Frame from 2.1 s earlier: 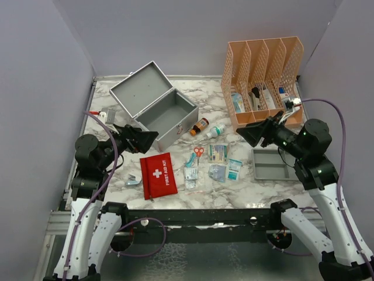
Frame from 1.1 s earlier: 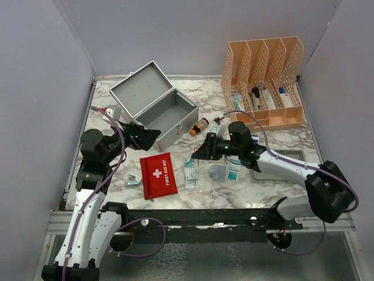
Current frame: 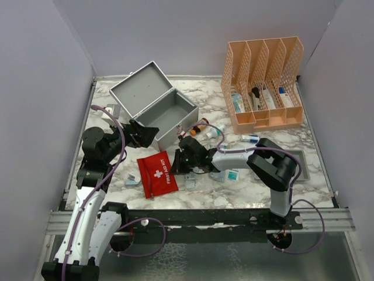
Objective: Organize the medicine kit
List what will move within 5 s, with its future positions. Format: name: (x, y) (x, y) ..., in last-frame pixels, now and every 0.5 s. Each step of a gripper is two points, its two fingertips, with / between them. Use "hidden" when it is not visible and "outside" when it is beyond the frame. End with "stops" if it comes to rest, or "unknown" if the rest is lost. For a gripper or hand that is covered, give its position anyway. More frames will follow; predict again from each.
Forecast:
red first aid pouch: (157, 174) (170, 159) (184, 138) (187, 124) (180, 129) (174, 138) (168, 142) (158, 151) (158, 154) (160, 158) (157, 159)
robot's left gripper: (143, 125)/(158, 128) (142, 128)/(157, 129) (144, 123)/(157, 127) (160, 125)/(164, 127) (162, 129)/(164, 133) (167, 134)/(167, 134) (161, 132)/(161, 132) (156, 147)/(156, 147) (157, 150)/(157, 150) (153, 153)/(153, 153) (154, 153)/(154, 153)
robot's right gripper: (170, 173)/(171, 173) (181, 168)/(181, 168) (200, 145)/(200, 145) (202, 129)/(202, 129) (196, 138)/(196, 138) (194, 144)/(194, 144) (184, 144)/(195, 140) (167, 146)/(179, 143) (156, 149)/(166, 148) (170, 151)/(179, 150) (159, 153)/(170, 152)

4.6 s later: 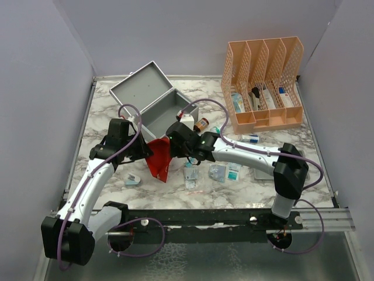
robot's right gripper: (170, 151)/(180, 151) (155, 150)/(166, 149) (167, 155)/(170, 155) (170, 155)/(172, 155) (170, 158)/(179, 157) (174, 158)/(183, 157) (219, 145)/(228, 147) (241, 146)/(243, 146) (231, 147)/(234, 148) (223, 146)/(226, 146) (222, 147)/(223, 147)

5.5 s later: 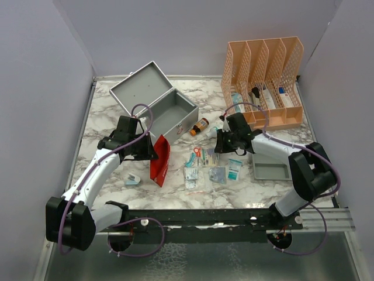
clear bag of bandages: (210, 157) (211, 156) (210, 157) (208, 157) (206, 157) (205, 156) (200, 153) (190, 145) (165, 149) stops
robot's right gripper: (215, 151)/(218, 150) (223, 141)/(228, 142) (227, 150)/(231, 150) (214, 152)/(221, 152) (211, 154)/(217, 153) (212, 154)/(213, 154) (205, 143)/(206, 143) (182, 142)/(183, 142) (166, 143)/(167, 143) (167, 140)/(168, 141) (166, 138)/(167, 138)

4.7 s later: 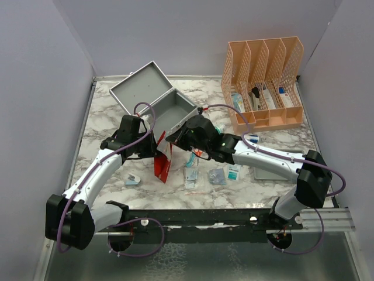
clear bag of bandages: (165, 148) (163, 148) (169, 152) (167, 152) (166, 152) (166, 151) (167, 153) stops
robot's right gripper: (167, 139)/(167, 139) (166, 138)/(167, 138) (174, 145)/(175, 145) (170, 144)/(170, 144) (168, 144)/(174, 144) (171, 143)/(180, 144) (168, 145)/(176, 145) (170, 145)/(177, 145) (167, 141)/(177, 141) (171, 141)/(177, 142) (171, 142)/(174, 142)

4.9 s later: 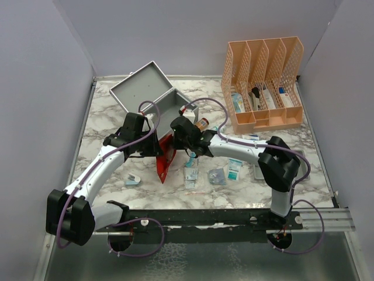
clear zip bag of wipe sachets: (192, 178) (192, 178) (192, 178) (192, 178) (191, 178) (194, 177) (202, 172) (190, 160) (172, 155) (168, 159) (168, 164)
robot's right gripper: (173, 142)/(174, 142) (170, 141)/(179, 141) (209, 159)/(219, 159) (205, 172)/(213, 171) (199, 177)/(205, 177) (203, 177)/(204, 176) (206, 167)/(207, 167) (191, 154)/(192, 154) (176, 143)/(177, 143) (173, 151)/(173, 150) (170, 157)/(170, 157)

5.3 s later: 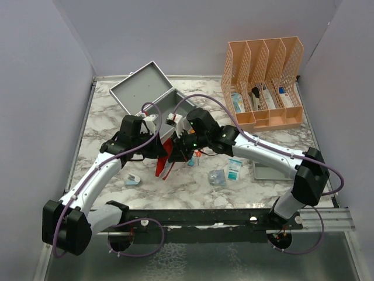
clear zip bag of wipe sachets: (168, 167) (169, 163) (172, 158) (171, 160) (170, 161) (173, 159) (172, 159) stops
robot's right gripper: (168, 161)/(169, 161) (167, 156)/(173, 151) (176, 157)/(184, 154) (169, 159)/(173, 159) (169, 164)/(171, 164) (176, 163)/(182, 163) (171, 165)/(180, 165) (167, 163)/(176, 164) (167, 162)/(177, 164) (173, 160)/(184, 162) (166, 166)/(179, 167)

